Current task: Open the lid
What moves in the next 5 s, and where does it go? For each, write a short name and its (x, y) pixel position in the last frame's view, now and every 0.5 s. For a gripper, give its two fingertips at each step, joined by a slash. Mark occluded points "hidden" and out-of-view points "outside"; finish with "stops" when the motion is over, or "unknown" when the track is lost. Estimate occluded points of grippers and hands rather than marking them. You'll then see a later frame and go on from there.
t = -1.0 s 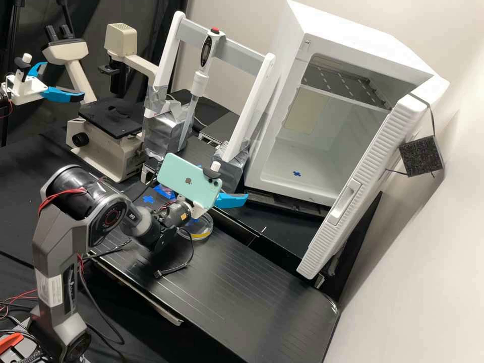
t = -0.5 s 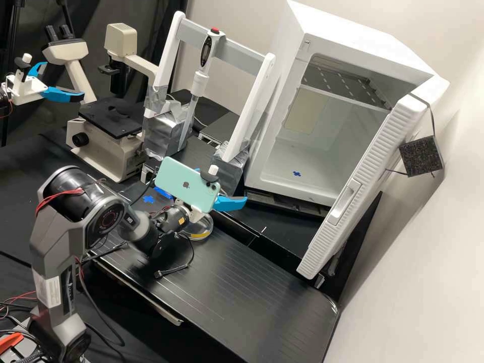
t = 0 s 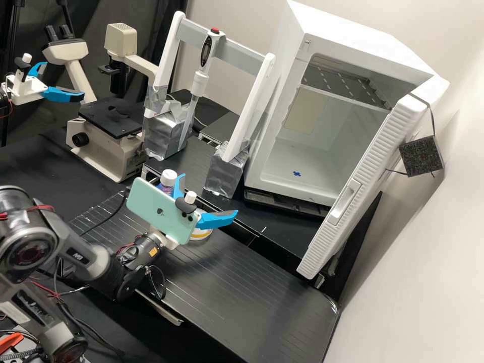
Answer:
clear petri dish lid with blue mark: (195, 222) (195, 222) (195, 222) (195, 222) (195, 222) (195, 222) (195, 222) (194, 221) (202, 220) (222, 233) (242, 250)
robot's right gripper: (234, 212)/(194, 183) (224, 221)/(184, 193) (222, 226)/(182, 199) (223, 227)/(183, 201) (224, 232)/(184, 205) (219, 226)/(192, 209) (218, 226)/(192, 209) (218, 226)/(192, 209) (219, 218)/(191, 200) (246, 250)/(223, 224) (262, 266)/(241, 238)

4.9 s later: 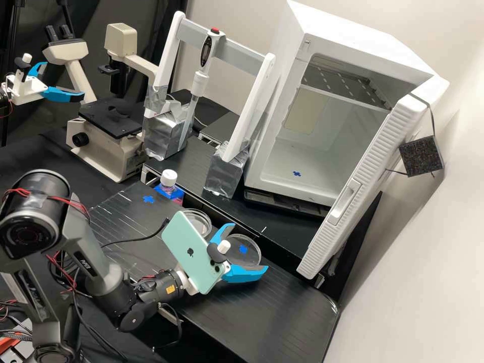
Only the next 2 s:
robot's right gripper: (263, 267)/(242, 238) (260, 265)/(238, 239) (264, 274)/(231, 235) (264, 274)/(231, 235) (268, 265)/(234, 221)

